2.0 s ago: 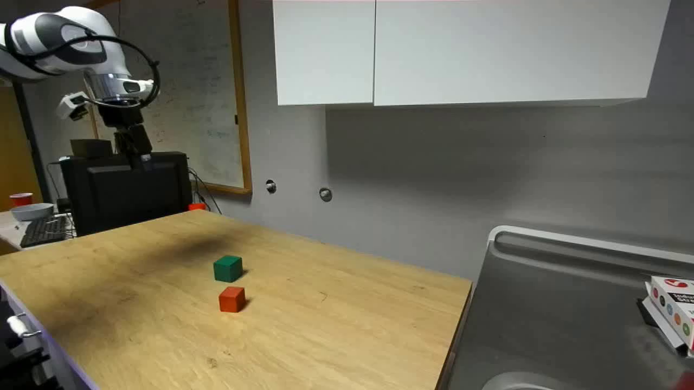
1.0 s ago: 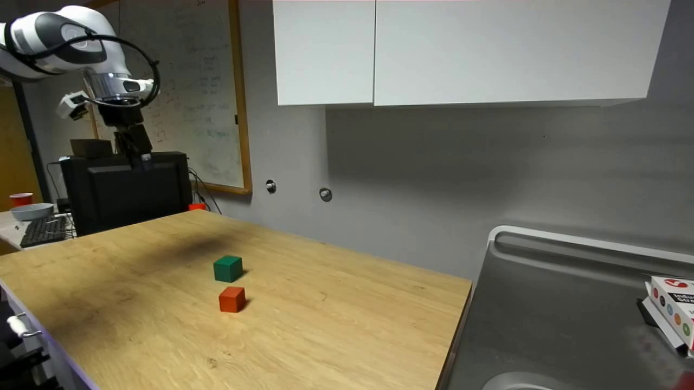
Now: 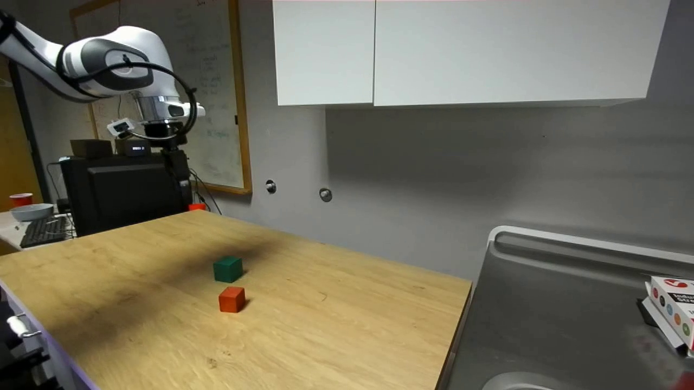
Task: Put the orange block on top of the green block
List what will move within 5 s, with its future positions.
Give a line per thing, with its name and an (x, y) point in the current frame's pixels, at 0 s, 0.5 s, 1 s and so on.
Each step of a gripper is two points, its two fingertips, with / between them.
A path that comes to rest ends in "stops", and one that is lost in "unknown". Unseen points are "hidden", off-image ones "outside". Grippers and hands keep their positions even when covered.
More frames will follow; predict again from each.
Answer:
gripper: (187, 194)/(179, 190) (208, 236)/(204, 222) (207, 279)/(208, 255) (208, 302)/(217, 273) (215, 304)/(226, 274) (231, 292)/(239, 265) (237, 295)/(243, 269) (235, 306)/(241, 280) (232, 311)/(235, 298) (234, 307)/(237, 294) (245, 268)/(246, 259)

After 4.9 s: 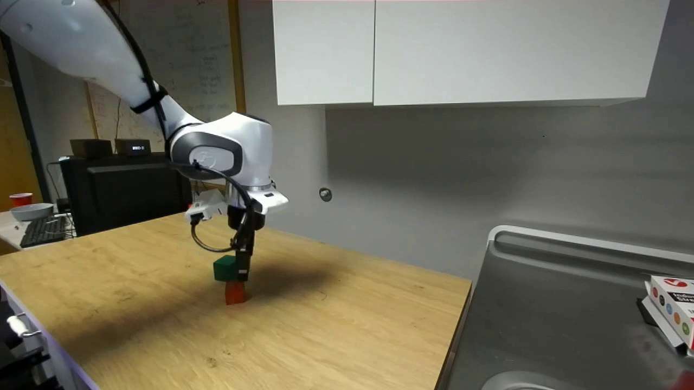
orange block: (235, 292) (235, 292) (235, 292) (235, 292) (237, 292) (238, 291) (242, 283) (249, 252) (247, 237) (241, 243) (236, 249)
gripper: (243, 281)/(244, 270) (244, 253)/(244, 242) (235, 273)/(237, 257) (229, 293)/(231, 276) (227, 301)/(230, 288) (230, 303)/(232, 294) (235, 293)/(236, 285) (246, 261)/(245, 254) (242, 243)/(240, 238) (237, 246)/(234, 242) (231, 258)/(228, 253)

